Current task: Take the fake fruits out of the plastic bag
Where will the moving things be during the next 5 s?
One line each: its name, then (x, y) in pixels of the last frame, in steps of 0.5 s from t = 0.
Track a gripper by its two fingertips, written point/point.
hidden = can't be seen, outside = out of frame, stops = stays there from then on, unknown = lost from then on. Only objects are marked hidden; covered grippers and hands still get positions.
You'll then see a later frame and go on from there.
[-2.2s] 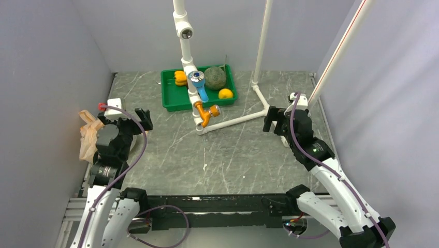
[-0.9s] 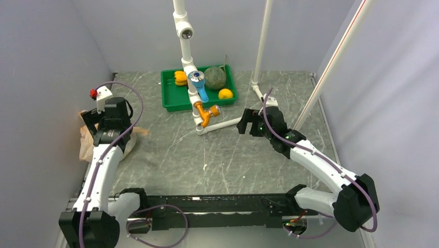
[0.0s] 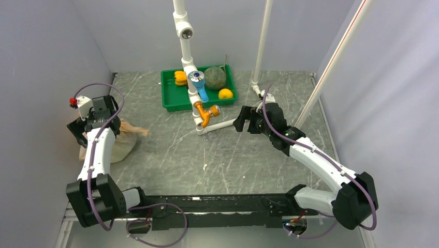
peach plastic bag: (108, 138) (110, 138) (115, 136) (145, 140) (174, 148) (192, 158) (193, 160) (193, 163) stops
robot's left gripper: (79, 142)/(96, 130) (92, 138)/(103, 131) (108, 129)/(109, 128) (144, 131)/(144, 131) (182, 162)/(182, 162) (203, 167)/(203, 167) (189, 173)/(189, 173) (189, 179)/(189, 179) (190, 179)/(190, 179) (177, 180)/(191, 178) (174, 154)/(192, 155)
robot's right gripper: (234, 122)/(252, 123) (234, 122)/(252, 123) (232, 125)/(250, 126) (227, 142)/(243, 143) (221, 144)/(234, 142) (216, 148)/(225, 144) (205, 151)/(212, 148) (197, 150)/(202, 147) (196, 152)/(200, 149) (201, 148)/(201, 148) (202, 148)/(202, 148)

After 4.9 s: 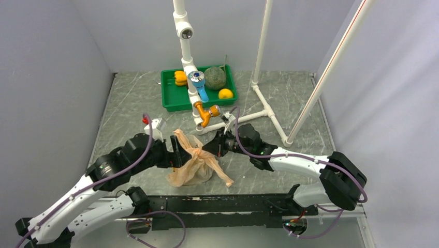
robot's left gripper: (174, 155)/(191, 156) (177, 152)/(195, 154) (185, 154)/(192, 155) (182, 158)/(182, 158) (186, 160)/(186, 160) (186, 160)/(186, 160) (181, 159)/(181, 159) (172, 158)/(184, 159) (186, 140)/(202, 146) (195, 151)/(202, 155) (189, 148)/(189, 148)
robot's right gripper: (202, 147)/(202, 147) (203, 150)/(203, 150) (205, 150)/(205, 150) (217, 141)/(217, 141) (213, 149)/(219, 144) (211, 156)/(218, 149) (221, 143)/(221, 143) (226, 142)/(226, 142) (220, 149)/(220, 149) (219, 149)/(219, 149) (223, 144)/(223, 144)

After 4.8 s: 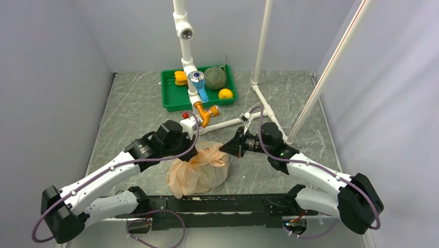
peach plastic bag: (198, 169) (201, 163) (200, 168) (200, 167) (209, 159) (207, 165) stops
robot's left gripper: (197, 153)/(197, 153) (176, 143)/(176, 143) (183, 147)/(183, 147) (181, 149)/(181, 149) (180, 150)/(180, 150) (180, 150)/(180, 150) (178, 150)/(178, 150) (180, 149)/(180, 149) (179, 149)/(179, 149) (171, 141)/(186, 142) (173, 132)/(192, 135)
robot's right gripper: (220, 148)/(220, 148) (233, 144)/(234, 143) (221, 153)/(231, 142) (207, 153)/(217, 143) (242, 129)/(242, 129) (232, 146)/(232, 146) (223, 144)/(238, 133) (223, 142)/(240, 136) (245, 129)/(245, 129) (232, 133)/(232, 133) (230, 136)/(230, 136)

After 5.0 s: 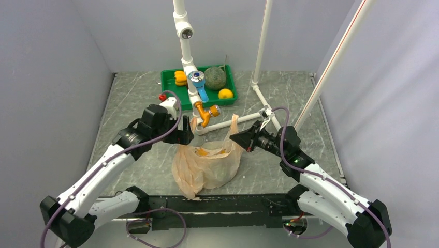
peach plastic bag: (206, 163) (206, 162) (203, 154) (201, 147) (202, 158) (203, 158) (203, 158) (203, 158) (198, 149) (186, 134) (190, 151)
robot's left gripper: (174, 133)/(193, 136) (185, 133)/(193, 133) (179, 118)/(179, 118) (174, 114)/(174, 114) (162, 141)/(177, 141) (163, 135)/(177, 133) (173, 137)/(193, 132) (176, 142)/(190, 137) (169, 122)/(170, 122) (164, 110)/(164, 110) (169, 138)/(169, 138)
robot's right gripper: (230, 136)/(230, 136) (232, 135)/(232, 135) (236, 128)/(236, 128) (236, 118)/(236, 118) (228, 138)/(228, 138) (226, 139)/(226, 139) (226, 139)/(226, 139) (227, 139)/(227, 139) (227, 132)/(227, 132) (223, 125)/(223, 125) (223, 154)/(233, 147)

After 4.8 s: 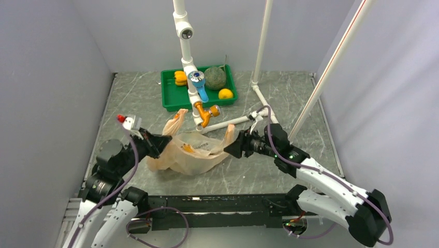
robot's left gripper: (171, 136)/(171, 136) (170, 140)/(170, 140) (170, 142)/(170, 142) (171, 144)/(171, 144) (170, 145)/(170, 146) (155, 157)/(167, 159) (165, 159)/(178, 151) (170, 151)/(186, 140) (170, 144)/(184, 134) (171, 141)/(179, 137) (171, 158)/(171, 158)
robot's right gripper: (224, 149)/(231, 145) (214, 154)/(224, 139) (190, 158)/(196, 150) (189, 154)/(194, 146) (186, 155)/(186, 153) (186, 144)/(186, 144) (182, 141)/(183, 141) (184, 140)/(184, 140) (183, 141)/(184, 141) (185, 140)/(185, 140) (195, 127)/(195, 127)

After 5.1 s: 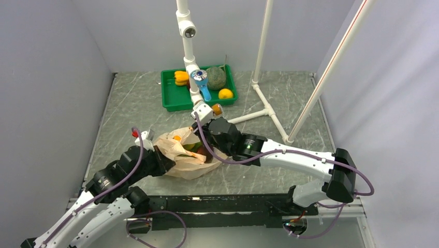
peach plastic bag: (190, 153) (192, 155) (186, 156) (183, 158) (184, 158) (185, 158) (185, 158) (184, 159) stops
green fake fruit: (190, 149) (189, 154) (185, 155) (186, 158) (193, 161) (192, 160) (193, 161) (190, 159) (187, 157) (180, 157) hidden
robot's left gripper: (174, 163)/(174, 163) (176, 166)/(176, 166) (168, 165)/(177, 164) (150, 125)/(170, 131) (177, 139)/(194, 146) (178, 141)/(193, 151) (182, 146)/(192, 151) (167, 137)/(167, 137) (160, 140)/(160, 140) (139, 139)/(161, 139) (130, 145)/(148, 144)
robot's right gripper: (194, 129)/(197, 126) (205, 151)/(217, 132) (199, 157)/(199, 157) (190, 165)/(191, 164) (196, 162)/(196, 162) (197, 162)/(197, 162) (196, 163)/(196, 163) (203, 176)/(204, 176) (208, 180)/(208, 180) (175, 170)/(180, 163) (167, 192)/(170, 187)

